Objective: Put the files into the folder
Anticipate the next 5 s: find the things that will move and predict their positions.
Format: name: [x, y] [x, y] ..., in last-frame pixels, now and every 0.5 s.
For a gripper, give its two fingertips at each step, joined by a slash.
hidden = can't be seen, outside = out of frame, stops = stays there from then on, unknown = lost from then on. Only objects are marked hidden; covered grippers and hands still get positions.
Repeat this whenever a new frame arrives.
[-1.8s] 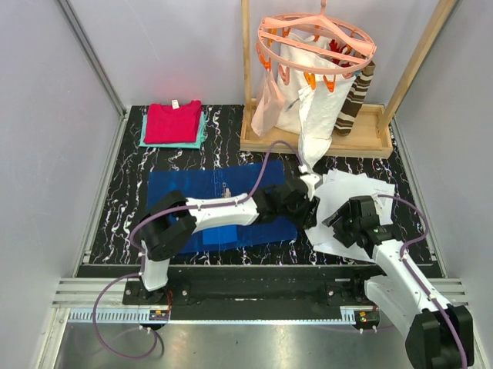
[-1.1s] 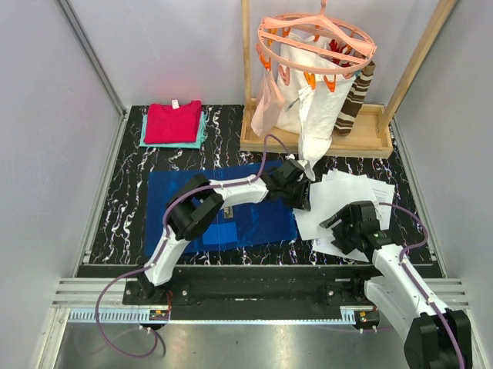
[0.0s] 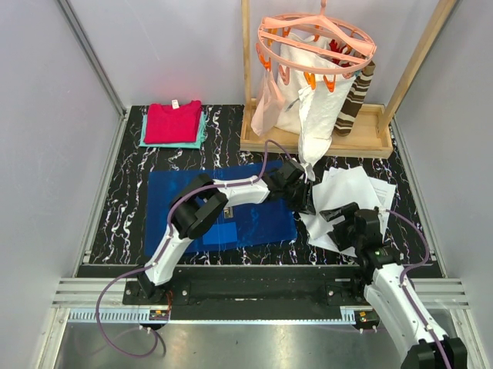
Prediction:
blank white paper sheet: [343, 203] [343, 199] [344, 196] [344, 196] [329, 191] [272, 193] [237, 196] [249, 201] [257, 203] stops
robot's left gripper: [309, 213]/[315, 213] [312, 215]/[318, 215] [313, 216]/[318, 216] [313, 216]/[318, 216] [299, 211]/[317, 215] [218, 179]/[239, 179] [191, 188]/[213, 184] [201, 197]/[223, 194] [205, 198]/[227, 194] stops
robot's right gripper: [321, 212]/[328, 232] [320, 213]/[327, 234] [326, 210]/[330, 229] [332, 218]/[336, 231] [351, 192]/[351, 192] [256, 184]/[256, 184] [269, 199]/[269, 199] [277, 218]/[277, 218] [281, 219]/[281, 219] [284, 218]/[284, 218] [285, 220]/[285, 220]

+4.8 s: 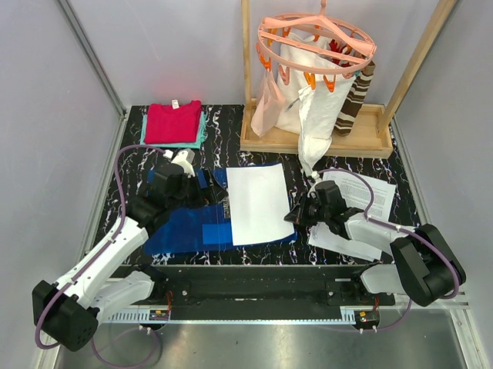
robot's left gripper: [205, 196]/[227, 193] [206, 197]/[227, 193] [206, 197]/[227, 193] [206, 197]/[227, 193] [206, 197]/[227, 194] [207, 197]/[228, 194] [288, 190]/[308, 196] [332, 221]/[342, 225] [325, 214]/[333, 214] stops
robot's right gripper: [286, 218]/[286, 218] [287, 220]/[287, 220] [285, 221]/[285, 221] [282, 219]/[282, 219] [281, 218]/[281, 218] [276, 212]/[294, 217] [340, 188]/[361, 205] [392, 198]/[403, 222] [383, 201]/[392, 223] [373, 195]/[380, 216] [366, 194]/[373, 215]

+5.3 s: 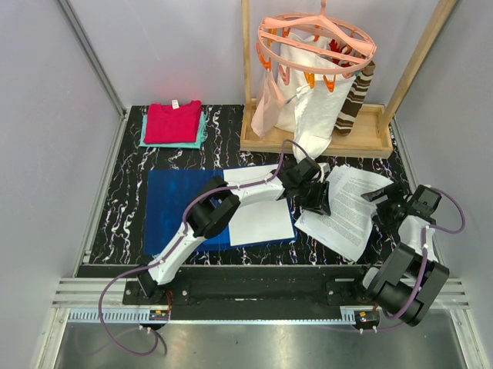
paper sheet with printed text: [346, 211] [347, 211] [347, 206] [347, 203] [348, 199] [353, 185] [325, 184] [260, 206] [265, 208] [261, 205] [259, 201]
robot's left gripper: [323, 213]/[330, 213] [323, 213]/[330, 214] [323, 213]/[330, 214] [323, 213]/[330, 214] [323, 213]/[330, 214] [320, 210]/[337, 213] [247, 174]/[266, 181] [204, 193]/[228, 193] [213, 196]/[237, 197] stops
robot's right gripper: [363, 195]/[370, 216] [361, 197]/[369, 216] [366, 205]/[367, 208] [362, 198]/[367, 208] [363, 199]/[366, 206] [376, 192]/[376, 192] [307, 172]/[307, 172] [258, 182]/[258, 182] [280, 200]/[280, 200] [277, 195]/[277, 195] [275, 190]/[275, 190]

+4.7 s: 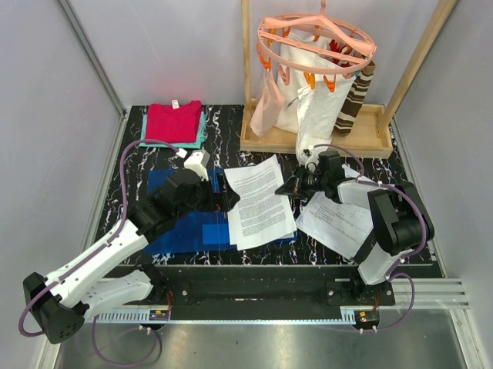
robot's left gripper: [216, 196]/[239, 197] [216, 196]/[239, 197] [216, 197]/[239, 198] [217, 198]/[240, 199] [254, 195]/[276, 200] [325, 208]/[336, 213] [324, 212]/[333, 214] [320, 209]/[328, 210] stops
robot's right gripper: [276, 193]/[276, 193] [275, 190]/[275, 190] [271, 191]/[271, 191] [269, 190]/[272, 192] [315, 180]/[337, 192] [364, 207]/[376, 225] [370, 206]/[381, 226] [359, 194]/[369, 214] [356, 198]/[366, 218] [356, 197]/[366, 217] [359, 200]/[367, 216]

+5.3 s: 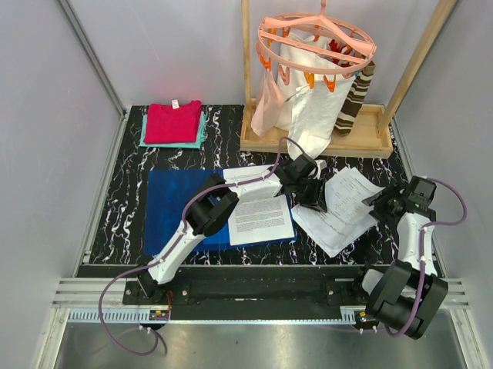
printed form sheet: [342, 208] [343, 208] [357, 196] [342, 164] [293, 181] [257, 199] [259, 202] stops
robot's left gripper: [321, 209]/[327, 210] [321, 210]/[327, 210] [321, 209]/[336, 211] [288, 178]/[306, 185] [197, 188]/[221, 189] [201, 192]/[226, 192] [202, 193]/[227, 193] [203, 193]/[227, 193] [203, 195]/[228, 195] [230, 191]/[252, 193] [325, 201]/[335, 204]
robot's right gripper: [363, 200]/[370, 212] [359, 206]/[365, 218] [371, 204]/[371, 204] [339, 168]/[339, 168] [258, 187]/[258, 187] [272, 189]/[272, 189] [270, 192]/[270, 192] [270, 189]/[270, 189] [270, 190]/[270, 190] [291, 179]/[312, 187] [359, 197]/[376, 216]

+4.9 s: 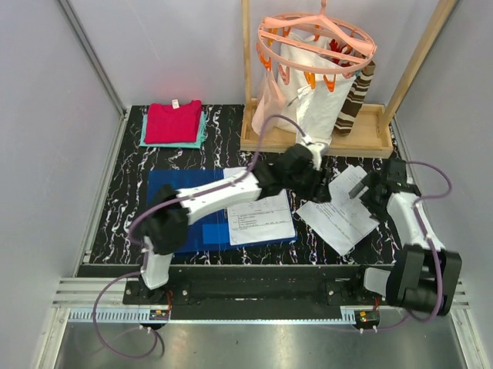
printed form sheet: [346, 210] [346, 210] [345, 209] [346, 207] [347, 205] [349, 203] [346, 204] [346, 203] [353, 196] [364, 187] [354, 177]
robot's left gripper: [317, 193]/[330, 198] [330, 217]/[337, 218] [329, 216]/[335, 216] [328, 215]/[335, 215] [328, 215]/[335, 215] [329, 215]/[335, 215] [329, 215]/[334, 215] [329, 215]/[334, 216] [329, 216]/[334, 216] [329, 213]/[343, 214] [253, 164]/[271, 172]
robot's right gripper: [352, 197]/[370, 215] [383, 203]/[394, 225] [374, 203]/[384, 225] [363, 198]/[372, 220] [361, 198]/[371, 220] [361, 200]/[368, 215] [367, 196]/[376, 213] [367, 194]/[377, 210] [359, 200]/[365, 215] [374, 198]/[374, 198] [316, 174]/[316, 174]

